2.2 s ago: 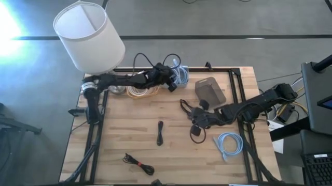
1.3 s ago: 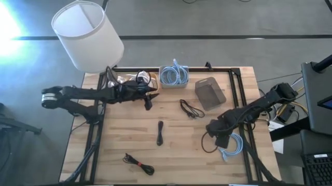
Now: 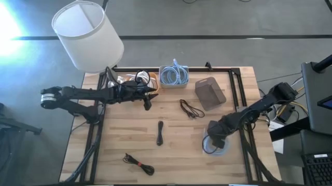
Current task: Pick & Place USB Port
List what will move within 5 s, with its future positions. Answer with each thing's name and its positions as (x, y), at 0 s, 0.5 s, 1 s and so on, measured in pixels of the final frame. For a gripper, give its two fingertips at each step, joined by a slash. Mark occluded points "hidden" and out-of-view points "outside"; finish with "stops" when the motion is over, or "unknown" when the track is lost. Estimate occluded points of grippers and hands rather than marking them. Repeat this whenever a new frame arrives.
light blue coiled cable: (216, 143) (200, 113) (184, 82) (175, 74) (172, 73) stops
robot's right gripper: (219, 137)/(219, 137) (196, 110)/(196, 110) (193, 78)/(193, 78) (184, 72)/(184, 72) (178, 74)/(179, 74) (176, 70)/(178, 70) (177, 70)/(180, 68) (175, 70)/(179, 67) (180, 102)/(182, 98) (187, 109)/(189, 106) (187, 109)/(189, 107)

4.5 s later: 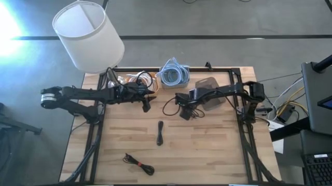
loosely looped black cable: (192, 110) (192, 108) (196, 104) (204, 97) (209, 95) stops
robot's left gripper: (154, 92)/(156, 96) (154, 92)/(156, 96) (154, 92)/(156, 96) (154, 92)/(156, 96) (154, 92)/(156, 96) (154, 92)/(156, 96) (154, 92)/(156, 96) (154, 93)/(155, 97) (153, 108)/(154, 111) (146, 134)/(145, 138) (136, 152)/(134, 157)
robot's right gripper: (187, 109)/(189, 106) (187, 109)/(189, 107) (185, 104)/(185, 104) (201, 93)/(201, 93) (205, 90)/(205, 90) (204, 92)/(206, 91) (193, 88)/(196, 86) (178, 103)/(180, 100) (175, 111)/(177, 109) stops

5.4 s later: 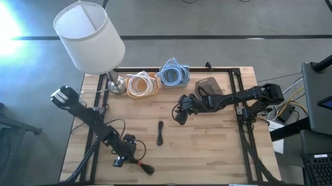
black cable with red tie: (139, 164) (142, 162) (155, 139) (161, 124) (166, 114) (169, 111) (170, 111) (177, 107) (199, 92) (204, 93) (209, 94)
robot's left gripper: (133, 158)/(131, 162) (134, 159)/(134, 160) (146, 139)/(146, 140) (152, 122)/(152, 123) (159, 111)/(158, 112) (161, 108)/(161, 109) (161, 108)/(161, 110) stops
robot's right gripper: (175, 111)/(177, 109) (175, 112)/(177, 110) (171, 116)/(171, 113) (170, 119)/(171, 114) (170, 117)/(171, 112) (170, 114)/(171, 112) (171, 112)/(171, 112) (175, 114)/(175, 113) (205, 92)/(205, 92) (210, 96)/(211, 96) (211, 95)/(214, 94)

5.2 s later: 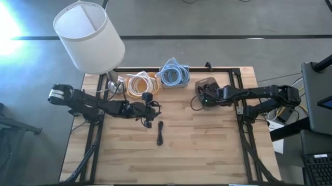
tightly bundled black cable: (160, 133) (160, 133) (160, 133) (160, 133) (160, 133) (162, 128) (163, 124) stops
robot's left gripper: (161, 106)/(161, 112) (161, 115)/(159, 121) (160, 127)/(158, 132) (164, 130)/(160, 134) (162, 131)/(161, 133) (162, 127)/(162, 127) (162, 123)/(162, 123) (163, 123)/(162, 123) (162, 120)/(162, 120) stops
robot's right gripper: (210, 94)/(213, 93) (199, 91)/(202, 90) (198, 95)/(200, 94) (198, 97)/(201, 95) (198, 97)/(200, 96) (191, 98)/(193, 97) (180, 109)/(181, 107) (167, 124)/(168, 120) (164, 126)/(165, 123) stops

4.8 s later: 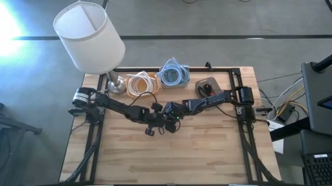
tightly bundled black cable: (163, 122) (164, 122) (164, 123) (164, 122) (163, 122) (163, 122) (163, 122) (164, 122) (167, 119) (180, 107) (195, 95)
robot's left gripper: (160, 120)/(160, 120) (160, 119)/(160, 122) (156, 117)/(156, 119) (152, 109)/(152, 111) stops
robot's right gripper: (165, 124)/(165, 124) (165, 124)/(165, 124) (166, 124)/(167, 124) (170, 120)/(170, 120) (170, 121)/(170, 120) (166, 119)/(166, 118) (167, 122)/(168, 119) (168, 126)/(169, 122) (168, 124)/(169, 123) (182, 113)/(183, 111) (196, 99)/(198, 98)

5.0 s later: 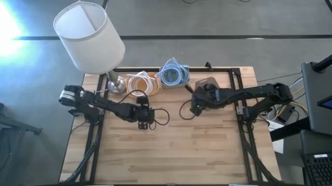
tightly bundled black cable: (195, 95) (208, 97) (206, 97) (206, 97) hidden hidden (205, 97) stops
robot's left gripper: (150, 110)/(150, 112) (157, 115)/(157, 117) (160, 119)/(160, 121) (160, 118)/(159, 120) (149, 105)/(149, 107) (134, 101)/(135, 102) (129, 100)/(130, 102) (125, 98)/(125, 100) (125, 99)/(126, 101) (128, 101)/(129, 102) (129, 102)/(130, 103)
robot's right gripper: (196, 99)/(198, 98) (207, 102)/(208, 101) (204, 103)/(207, 101) (198, 100)/(202, 96) (193, 91)/(196, 88) (192, 93)/(195, 89) (198, 99)/(199, 95) (205, 103)/(206, 99) (211, 104)/(211, 99) (214, 107)/(214, 104) (212, 110)/(212, 105)

